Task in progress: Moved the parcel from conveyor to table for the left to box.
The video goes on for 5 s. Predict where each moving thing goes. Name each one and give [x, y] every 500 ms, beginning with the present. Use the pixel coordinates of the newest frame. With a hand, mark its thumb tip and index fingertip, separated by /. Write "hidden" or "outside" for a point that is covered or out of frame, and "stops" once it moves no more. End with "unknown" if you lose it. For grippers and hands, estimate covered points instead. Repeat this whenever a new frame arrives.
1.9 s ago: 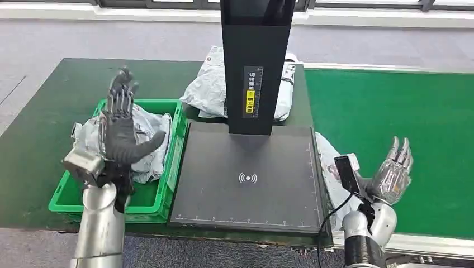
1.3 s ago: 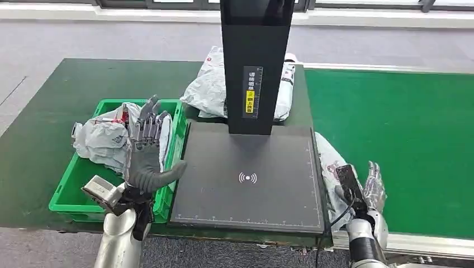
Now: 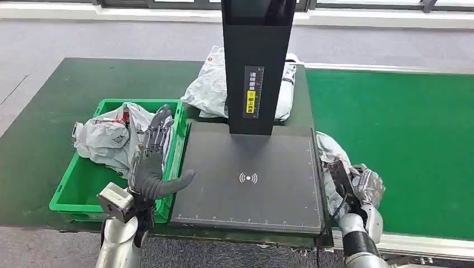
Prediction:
grey plastic parcel: [337, 178] [307, 159] [277, 141] [258, 134] [255, 145] [254, 155] [257, 158] [260, 160] [261, 163] [258, 165] [255, 167]
left robot hand: [193, 172]/[167, 106] [195, 173]/[170, 108] [197, 174]/[173, 110] [199, 175]/[175, 112] [199, 174]/[176, 112] [203, 173]/[180, 112] [218, 170]/[196, 112] [233, 166]/[213, 111] [246, 164]/[228, 113] [252, 170]/[241, 126] [259, 175]/[254, 140]

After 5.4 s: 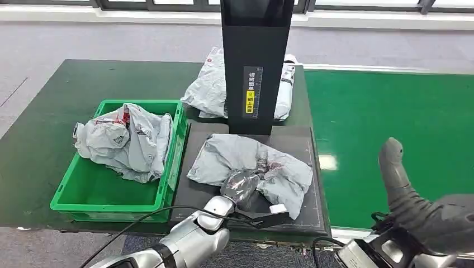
grey plastic parcel: [252, 169] [244, 166] [241, 123] [205, 74] [167, 70] [164, 98] [148, 100] [127, 103] [115, 112] [102, 121] [100, 123]
left robot hand: [264, 180]/[264, 150] [259, 167]/[258, 146] [238, 128]/[233, 110] [176, 94]/[163, 74] [138, 88]/[121, 70] [154, 98]/[140, 84] [139, 102]/[122, 89] [118, 107]/[93, 90] [107, 116]/[65, 88] [96, 126]/[38, 87] [90, 129]/[29, 87]

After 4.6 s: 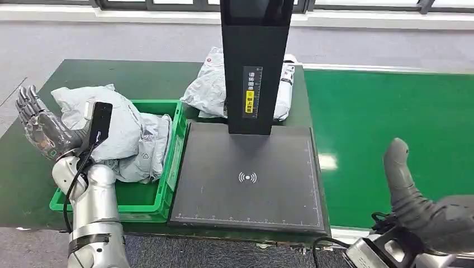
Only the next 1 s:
left robot hand: [93, 127]/[33, 87] [90, 129]/[28, 87] [60, 143]/[39, 103]

